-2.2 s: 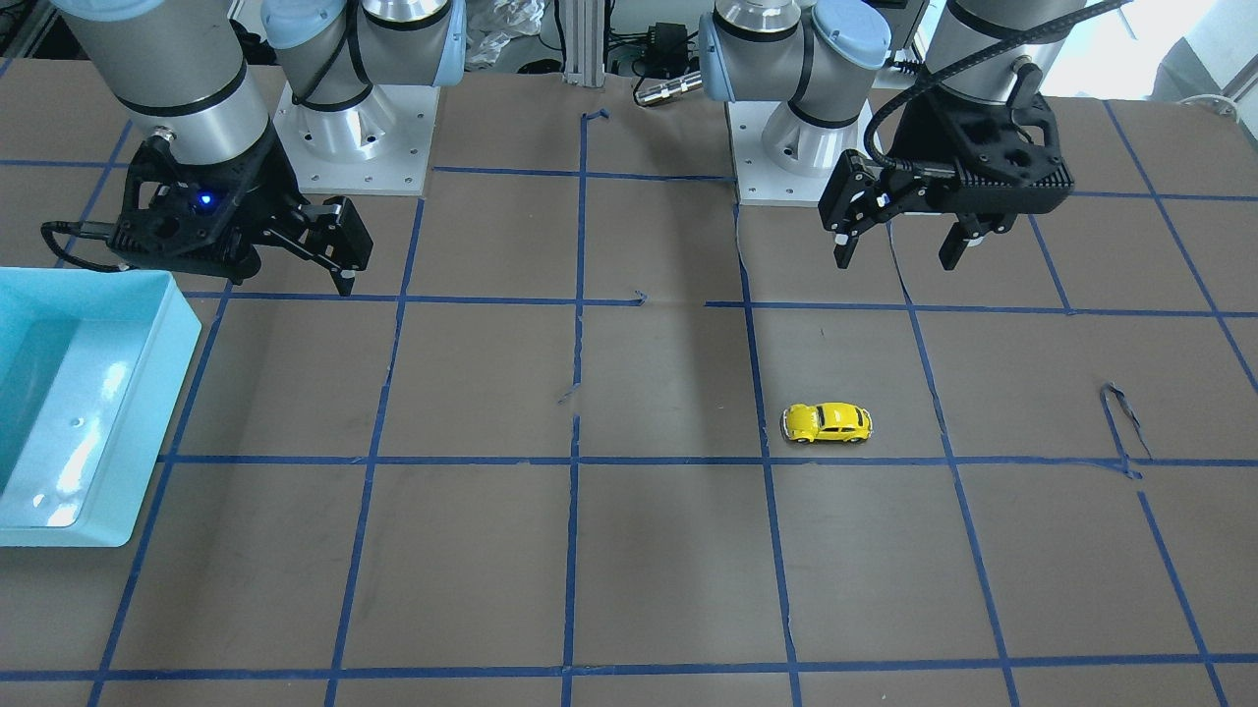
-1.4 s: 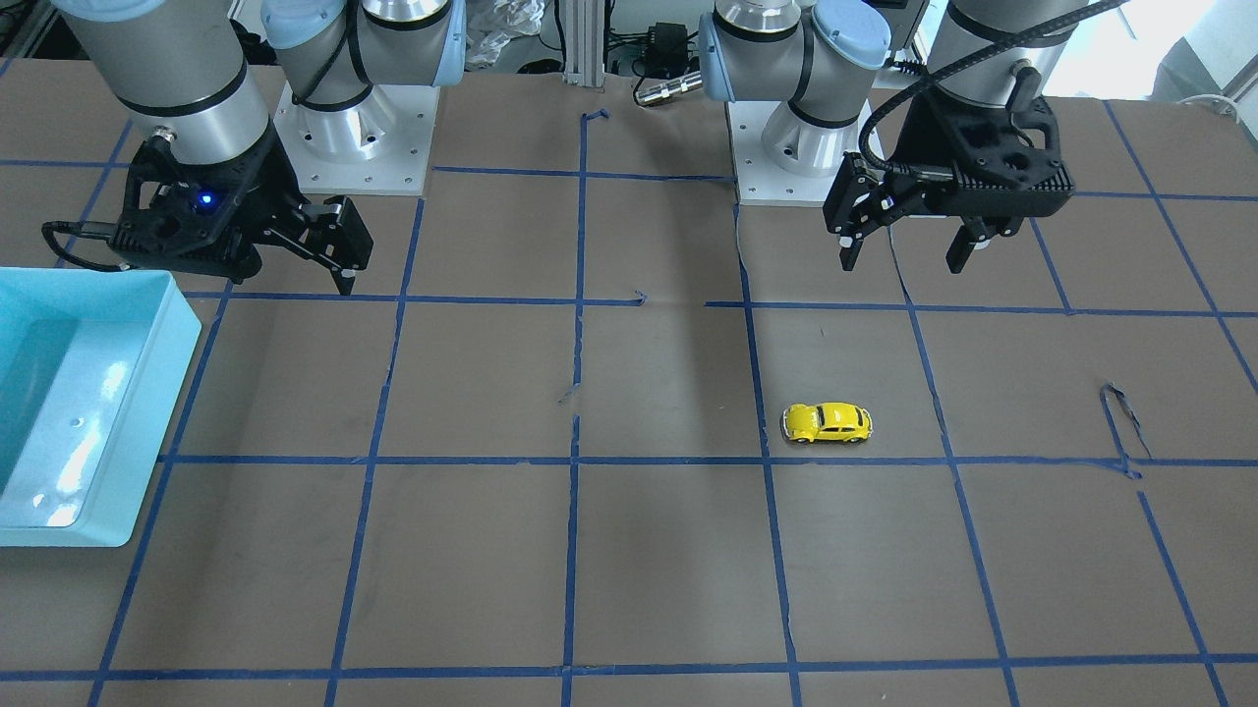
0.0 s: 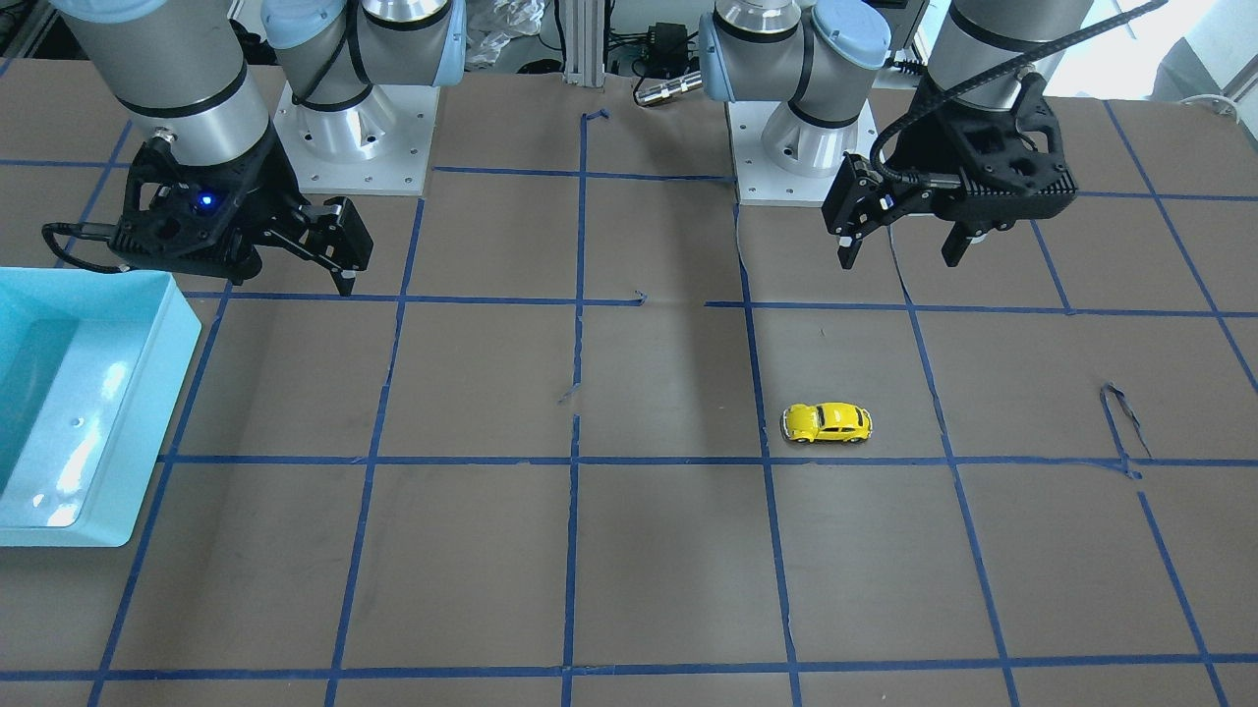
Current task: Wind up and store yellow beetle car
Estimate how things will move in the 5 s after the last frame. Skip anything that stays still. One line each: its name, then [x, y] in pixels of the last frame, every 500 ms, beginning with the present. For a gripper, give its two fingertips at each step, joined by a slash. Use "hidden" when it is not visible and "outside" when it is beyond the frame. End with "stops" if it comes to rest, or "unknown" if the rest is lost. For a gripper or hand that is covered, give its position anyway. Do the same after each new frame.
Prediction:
robot's left gripper: [942, 260]/[847, 263] [942, 257]/[848, 258] [943, 257]/[847, 255] [940, 314]/[852, 286] [896, 397]/[832, 347] [871, 438]/[843, 380] [859, 444]/[840, 396] [850, 443]/[837, 395] [843, 438]/[833, 391] [834, 438]/[825, 396] [835, 440]/[827, 400]

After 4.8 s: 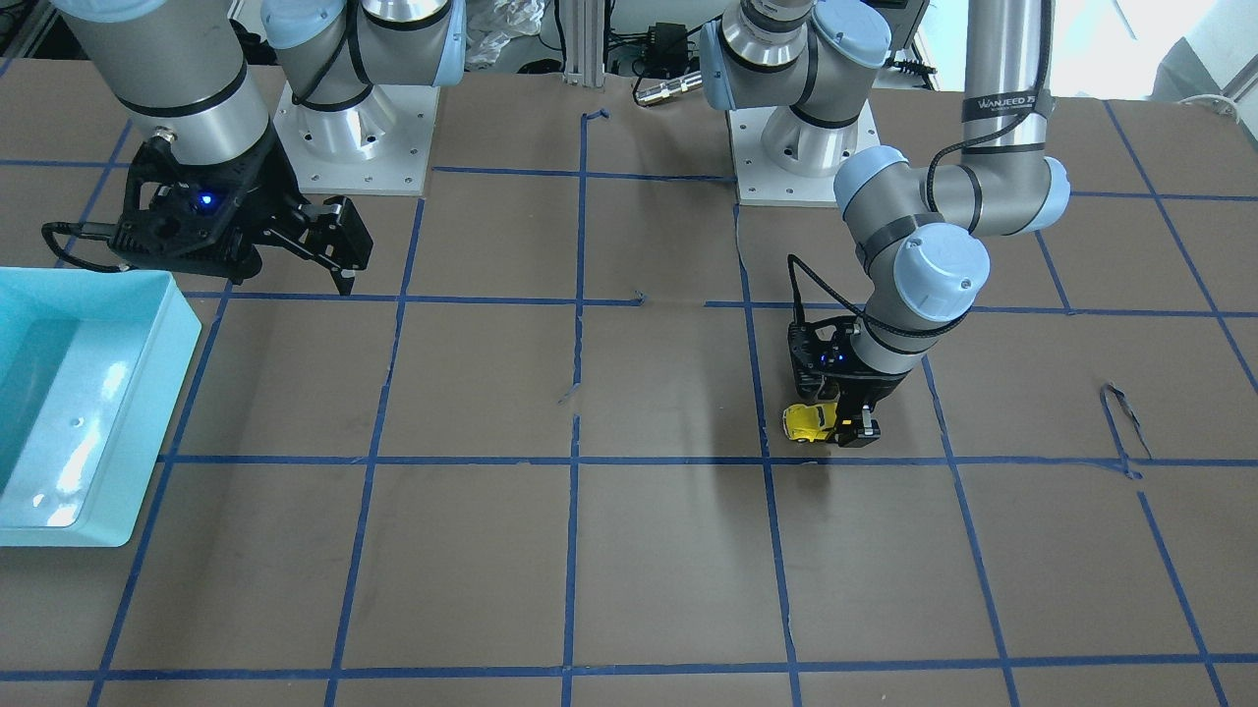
yellow beetle toy car: [828, 422] [828, 422] [828, 422] [828, 422] [848, 422] [873, 422] [906, 420] [938, 418] [940, 418] [934, 419] [873, 421]
robot's left gripper: [833, 439]/[825, 399] [842, 443]/[832, 402] [837, 442]/[827, 404] [835, 438]/[827, 408] [849, 439]/[841, 409] [874, 439]/[865, 410] [908, 438]/[899, 409] [944, 434]/[934, 406] [956, 442]/[939, 400] [963, 449]/[939, 391] [965, 449]/[941, 391]

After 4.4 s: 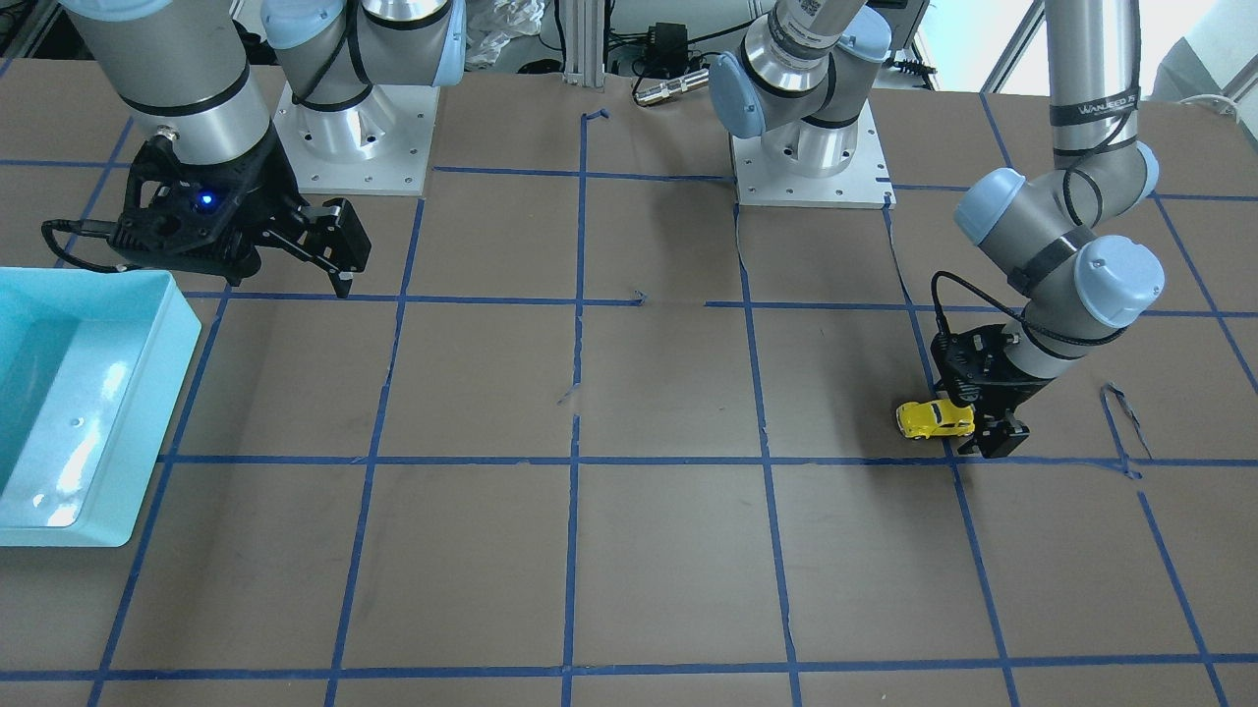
yellow beetle toy car: [941, 418] [881, 421] [821, 424] [656, 432] [462, 441] [268, 451] [216, 454] stops
robot's left gripper: [963, 449]/[939, 391] [965, 449]/[941, 391] [967, 448]/[943, 390] [965, 448]/[937, 390] [933, 434]/[892, 370] [881, 368]/[810, 312] [890, 300]/[796, 276] [890, 262]/[794, 258] [917, 258]/[820, 261] [932, 259]/[836, 263] [936, 259]/[839, 263]
robot's right gripper: [342, 287]/[245, 276] [343, 287]/[245, 277] [343, 287]/[246, 277] [342, 284]/[243, 275] [342, 286]/[243, 279] [354, 306]/[257, 311] [297, 344]/[212, 387] [277, 370]/[220, 433] [246, 411]/[201, 478] [234, 428]/[192, 495] [237, 419]/[200, 484]

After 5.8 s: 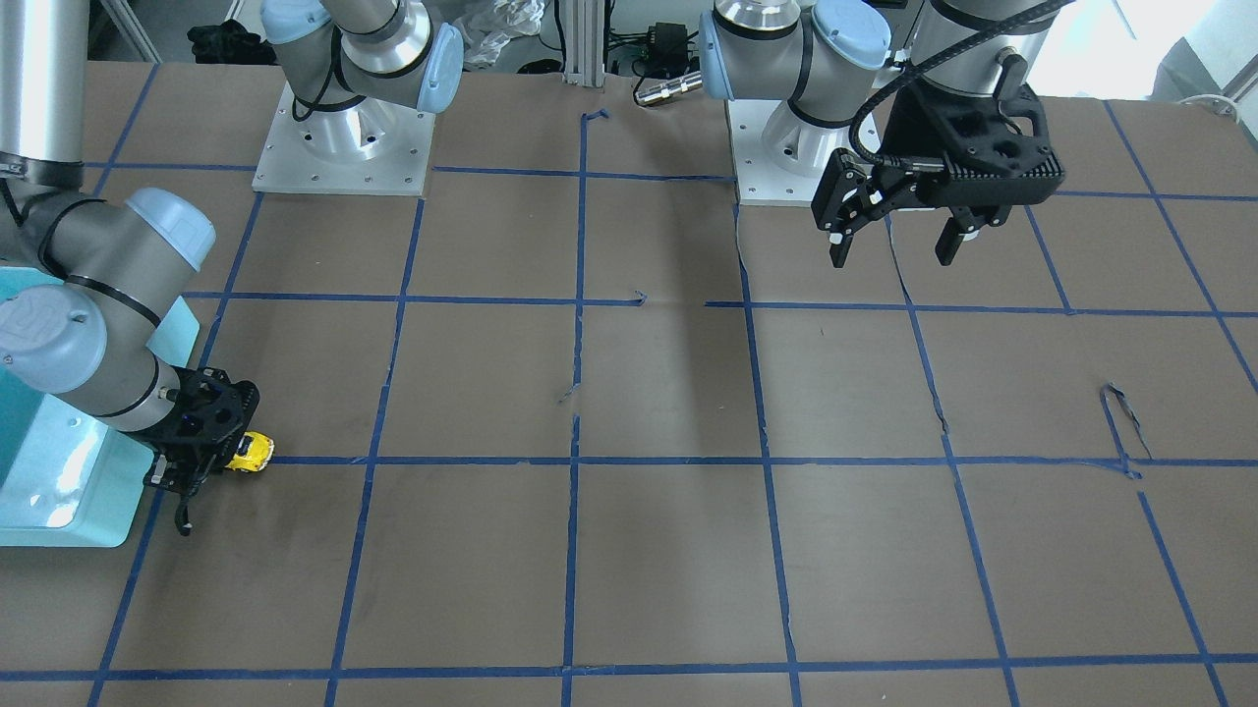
yellow beetle toy car: [224, 452] [134, 429] [43, 406] [32, 391] [57, 395] [81, 403] stops
robot's left gripper: [936, 260]/[839, 263] [938, 260]/[840, 262] [938, 260]/[840, 262] [937, 260]/[840, 262] [938, 260]/[840, 262] [941, 259]/[843, 263] [951, 264]/[850, 268] [955, 275]/[854, 281] [948, 278]/[848, 286] stops
robot's right gripper: [237, 432]/[220, 470] [193, 420]/[171, 464] [51, 390]/[23, 436] [35, 369]/[12, 410] [65, 378]/[46, 417] [64, 379]/[39, 430] outside [69, 328]/outside [241, 336]/[139, 336] [276, 307]/[180, 289] [312, 277]/[215, 263]

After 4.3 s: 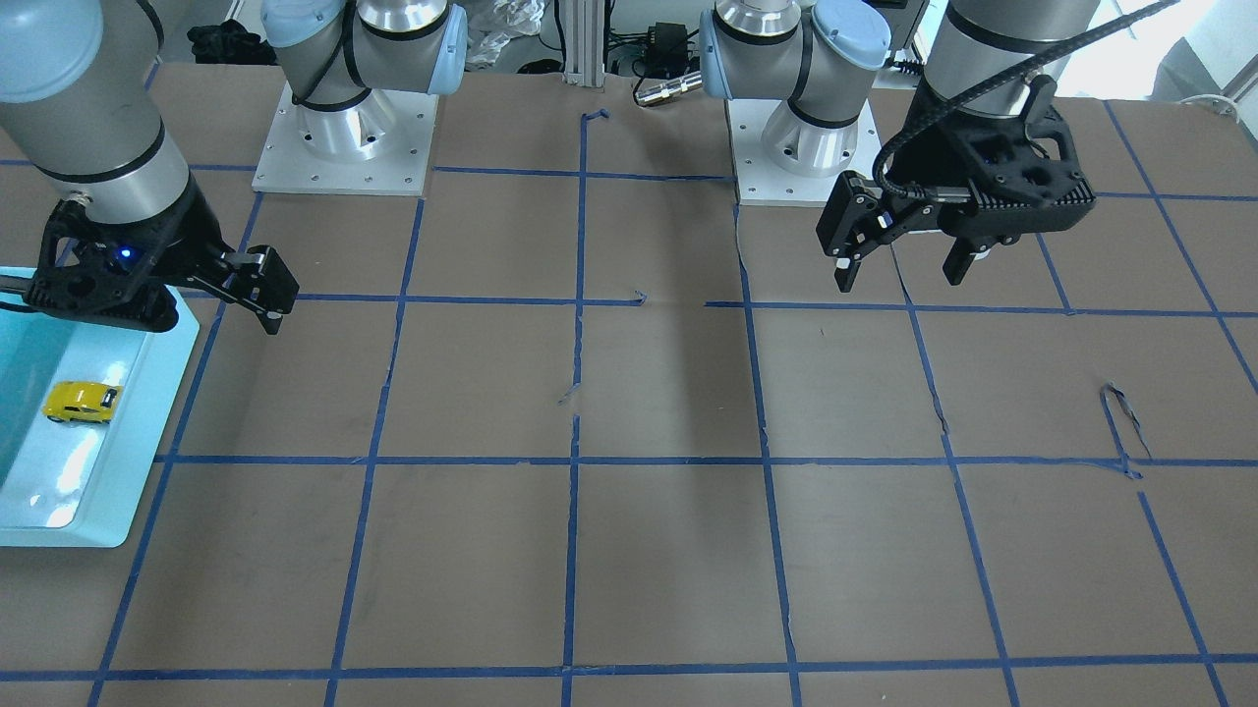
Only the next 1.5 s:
robot's right gripper: [273, 321]/[175, 308] [302, 283]/[205, 268] [315, 276]/[218, 262] [316, 276]/[220, 263]

